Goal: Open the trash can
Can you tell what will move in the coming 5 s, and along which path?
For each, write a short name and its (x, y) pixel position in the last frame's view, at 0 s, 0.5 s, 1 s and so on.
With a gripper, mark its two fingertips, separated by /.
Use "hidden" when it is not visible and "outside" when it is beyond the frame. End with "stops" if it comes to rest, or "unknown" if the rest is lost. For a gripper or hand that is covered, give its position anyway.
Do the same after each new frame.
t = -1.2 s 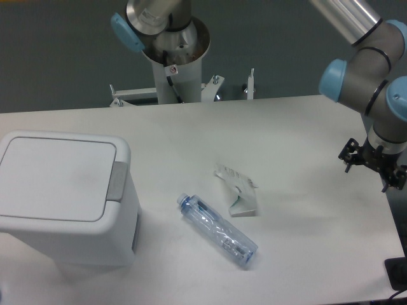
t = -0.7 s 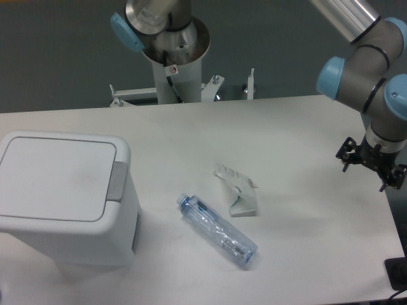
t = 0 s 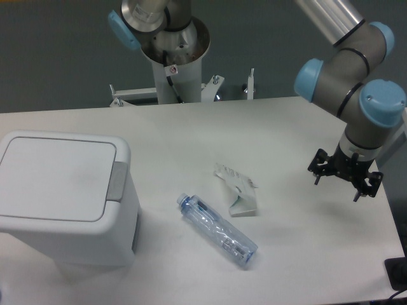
white trash can lid: (55, 179) (55, 179) (55, 179) (55, 179) (55, 179) (55, 179) (38, 173) (21, 167) (8, 162) stops
gripper: (355, 198)/(320, 182) (333, 207)/(294, 196) (273, 214)/(233, 202) (224, 217)/(179, 205) (181, 209)/(135, 194) (168, 200)/(122, 185) (167, 204)/(121, 189) (189, 202)/(140, 188) (296, 194)/(249, 187) (354, 192)/(311, 182) (366, 186)/(326, 173)

